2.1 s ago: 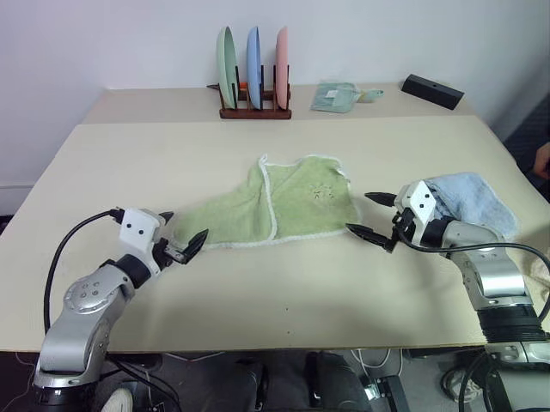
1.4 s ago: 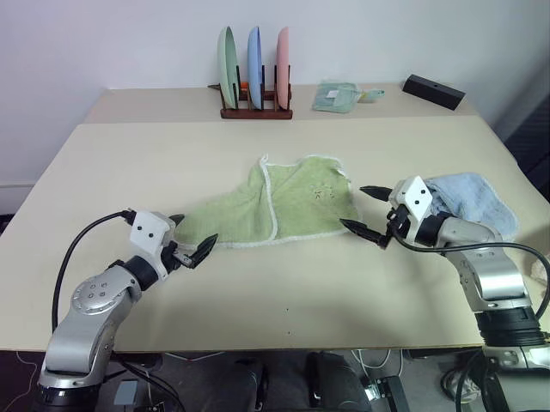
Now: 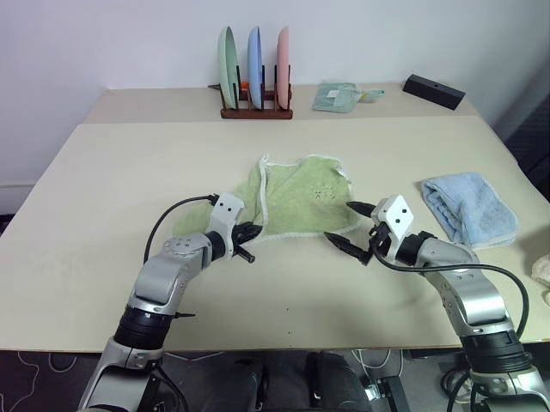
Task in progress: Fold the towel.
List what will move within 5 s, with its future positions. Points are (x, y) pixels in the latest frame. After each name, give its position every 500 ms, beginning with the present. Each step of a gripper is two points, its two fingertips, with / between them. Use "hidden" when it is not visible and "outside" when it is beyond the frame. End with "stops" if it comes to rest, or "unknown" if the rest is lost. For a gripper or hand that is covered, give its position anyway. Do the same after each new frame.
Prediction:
green towel: (278, 205) (262, 198) (253, 205) (253, 205) (252, 208) (243, 222) (240, 229) (256, 239) (266, 245) (266, 245) (273, 241)
left gripper: (261, 226)/(263, 227) (228, 202)/(229, 204) (197, 221)/(220, 221) (196, 215)/(207, 213) (198, 227)/(200, 228) (223, 276)/(225, 278) (228, 285)/(230, 287) (222, 278)/(223, 280) (220, 276)/(222, 278) (221, 277)/(223, 279) (212, 262)/(214, 264)
right gripper: (345, 203)/(324, 233) (348, 202)/(325, 230) (344, 202)/(321, 230) (341, 202)/(318, 231) (337, 199)/(315, 227) (326, 186)/(304, 211) (312, 196)/(299, 207) (332, 226)/(323, 239) (347, 232)/(338, 246) (343, 216)/(338, 223) (345, 200)/(343, 203)

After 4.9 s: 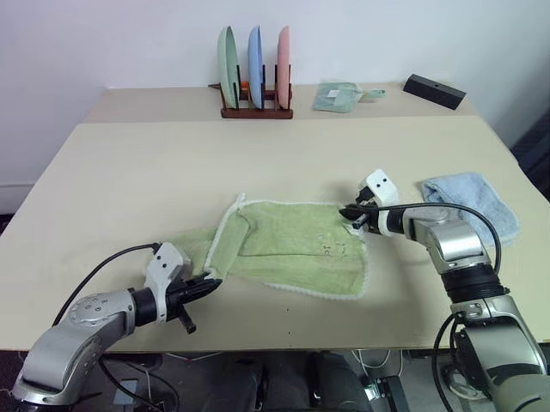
green towel: (266, 245) (280, 226) (267, 214) (260, 221) (259, 214) (264, 218) (236, 86) (253, 217) (253, 217) (254, 214) (254, 212)
left gripper: (221, 278)/(223, 280) (186, 231)/(188, 233) (165, 235)/(167, 237) (152, 244)/(154, 246) (147, 213)/(148, 215) (158, 221)/(160, 222) (85, 82)/(88, 84) (131, 230)/(132, 232) (143, 211)/(144, 213) (123, 197)/(141, 201) (125, 178)/(155, 187)
right gripper: (340, 209)/(339, 211) (356, 188)/(354, 190) (360, 198)/(358, 201) (370, 203)/(367, 207) (373, 179)/(371, 182) (362, 184)/(359, 186) (388, 59)/(386, 63) (379, 192)/(376, 196) (360, 191)/(357, 194) (387, 178)/(375, 192) (419, 192)/(394, 215)

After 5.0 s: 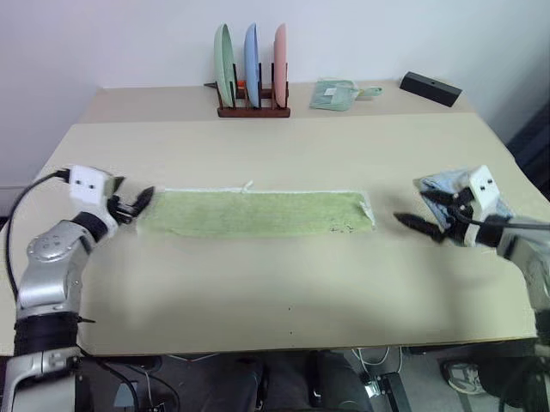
green towel: (254, 212) (254, 212) (264, 212) (309, 210) (290, 214) (284, 215) (284, 215) (284, 215) (284, 215) (284, 215) (224, 213)
left gripper: (125, 178)/(155, 187) (239, 211)/(257, 235) (260, 221)/(277, 246) (247, 221)/(265, 245) (246, 215)/(264, 237) (244, 219)/(263, 240) (227, 234)/(247, 251) (219, 243)/(242, 255) (220, 245)/(232, 239) (209, 209)/(214, 209) (142, 198)/(145, 199)
right gripper: (419, 192)/(394, 215) (368, 233)/(351, 237) (363, 201)/(359, 203) (418, 191)/(416, 193) (317, 203)/(315, 208) (299, 213)/(290, 225) (326, 179)/(321, 185) (306, 212)/(304, 215) (314, 166)/(296, 199) (308, 172)/(290, 208) (316, 175)/(299, 212)

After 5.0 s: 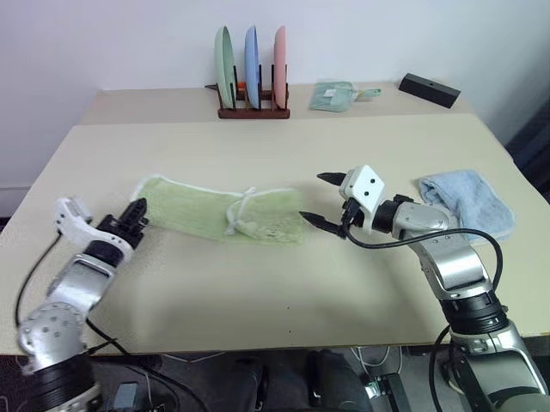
green towel: (224, 213) (251, 212) (256, 217) (255, 217) (252, 219) (252, 218) (257, 218) (267, 216) (195, 213) (100, 233) (100, 233)
left gripper: (142, 198)/(145, 199) (259, 195)/(261, 197) (273, 219)/(277, 222) (231, 205)/(243, 209) (238, 213)/(241, 215) (211, 203)/(225, 203) (225, 208)/(233, 207) (246, 212)/(249, 213) (178, 214)/(182, 214) (88, 239)/(92, 239) (142, 229)/(167, 232)
right gripper: (316, 175)/(299, 212) (320, 179)/(301, 213) (325, 182)/(306, 211) (314, 193)/(304, 207) (275, 219)/(270, 226) (287, 204)/(276, 221) (300, 191)/(285, 224) (306, 195)/(290, 231) (308, 196)/(294, 232) (308, 197)/(295, 232) (322, 192)/(307, 226)

